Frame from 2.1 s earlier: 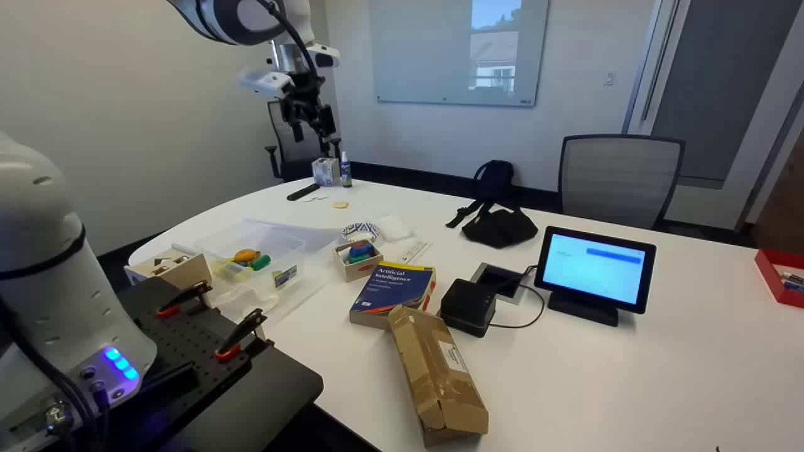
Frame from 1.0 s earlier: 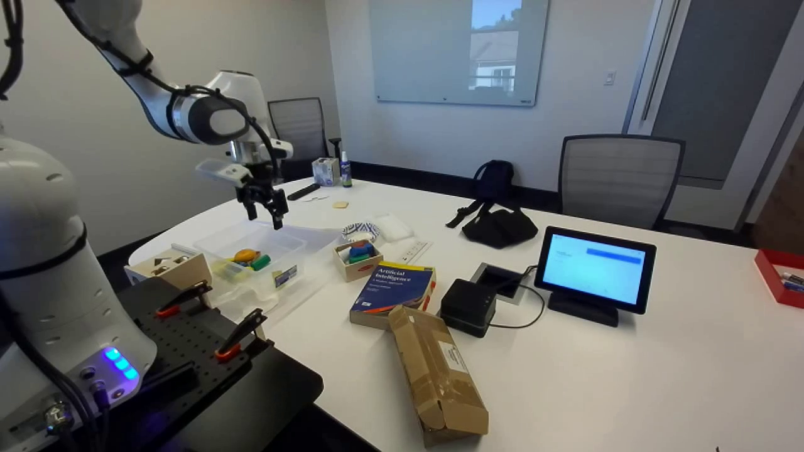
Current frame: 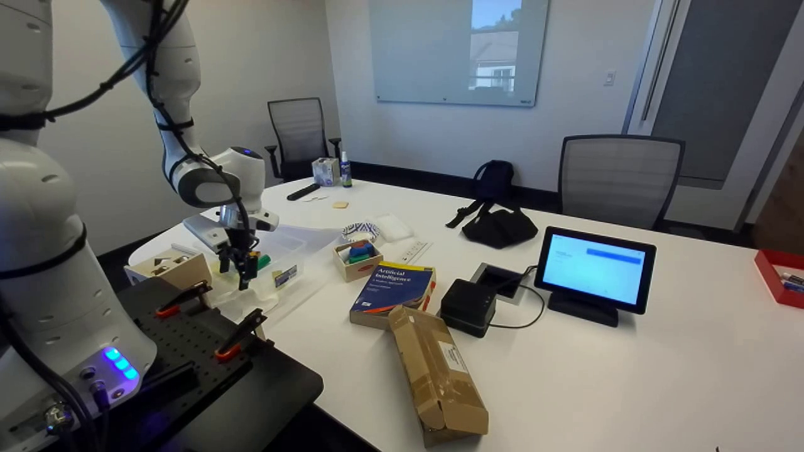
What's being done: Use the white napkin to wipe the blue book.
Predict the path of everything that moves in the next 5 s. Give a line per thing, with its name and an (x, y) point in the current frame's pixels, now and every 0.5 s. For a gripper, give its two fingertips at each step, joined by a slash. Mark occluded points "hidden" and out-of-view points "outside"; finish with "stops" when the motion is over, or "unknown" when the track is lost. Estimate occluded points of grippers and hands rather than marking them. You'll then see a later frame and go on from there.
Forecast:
white napkin: (246, 304) (246, 304) (246, 304) (244, 301) (242, 299) (255, 287) (285, 265) (334, 253) (368, 262) (384, 277) (394, 280)
gripper: (244, 288)/(226, 272) (244, 299)/(225, 285) (249, 304)/(226, 293) (247, 307)/(236, 303) (240, 304)/(238, 303) (235, 295)/(232, 295) (279, 260)/(277, 259) (330, 247)/(328, 246) (366, 257)/(365, 256) (387, 271)/(386, 270) (413, 270)/(412, 269)

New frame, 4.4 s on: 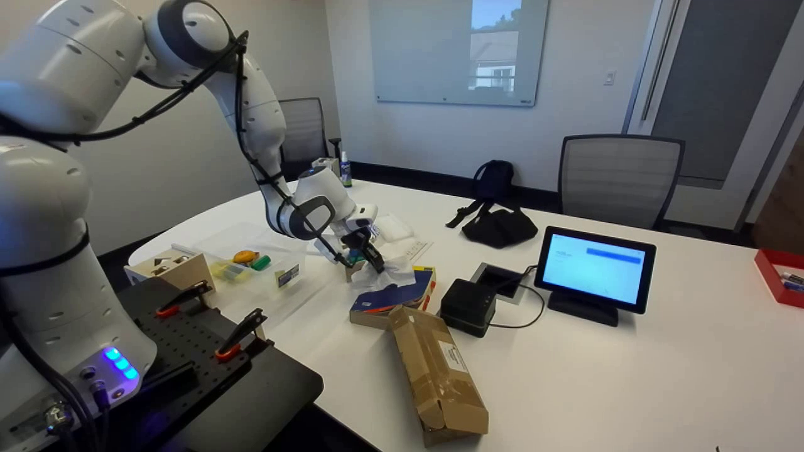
white napkin: (382, 276) (392, 279) (402, 283) (392, 278) (380, 275) (389, 286) (395, 296) (392, 297) (388, 297) (383, 305) (375, 311)
gripper: (382, 270)/(381, 270) (408, 269)/(407, 269) (415, 278)/(414, 277) (394, 279)/(393, 278) (377, 270)/(376, 269) (394, 287)/(393, 286) (391, 300)/(390, 299) (373, 291)/(372, 290) (384, 293)/(383, 292) (388, 306)/(387, 305) (380, 317)/(379, 316)

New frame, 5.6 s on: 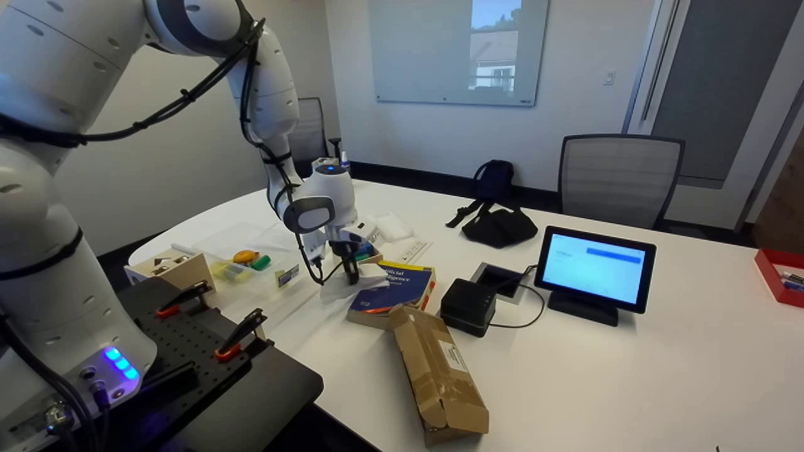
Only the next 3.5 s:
white napkin: (352, 282) (316, 278) (281, 273) (241, 283) (242, 290) (247, 297) (255, 303) (261, 311)
gripper: (354, 284)/(354, 283) (336, 264)/(335, 263) (283, 265)/(281, 264) (237, 280)/(236, 278) (239, 285)/(237, 283) (238, 294)/(229, 281) (248, 282)/(232, 263) (279, 251)/(257, 240)

